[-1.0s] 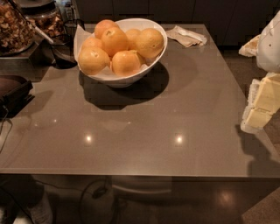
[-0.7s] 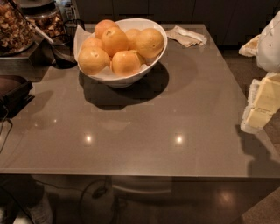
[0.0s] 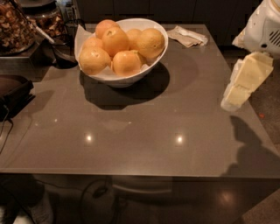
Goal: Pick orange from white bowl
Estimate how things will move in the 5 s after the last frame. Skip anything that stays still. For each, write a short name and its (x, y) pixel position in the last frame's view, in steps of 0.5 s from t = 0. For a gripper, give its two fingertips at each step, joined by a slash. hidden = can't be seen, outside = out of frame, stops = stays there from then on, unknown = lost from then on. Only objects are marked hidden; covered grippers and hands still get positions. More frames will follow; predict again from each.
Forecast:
robot gripper: (228, 108)/(234, 43) (209, 83)/(222, 33) (196, 68)/(211, 25) (185, 59)/(201, 18) (169, 45)/(185, 9) (165, 44)/(181, 8) (161, 42)/(176, 7) (157, 39)/(171, 6) (151, 35)/(164, 4) (150, 40)/(160, 10) (148, 44)/(157, 15)

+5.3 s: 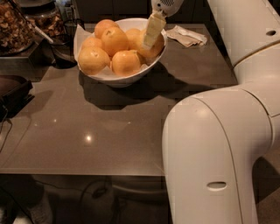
large orange: (150, 43) (150, 43) (150, 43) (150, 43) (150, 43) (151, 43) (152, 37) (152, 28) (147, 27) (149, 30) (153, 39)
robot gripper: (147, 47)/(155, 18) (145, 51)/(153, 22) (143, 54)/(151, 25) (144, 57)/(151, 29) (146, 59)/(153, 33) (147, 59)/(153, 35) (149, 53)/(154, 29) (149, 45)/(155, 21) (144, 45)/(150, 19) (146, 48)/(152, 21) (148, 58)/(156, 31)

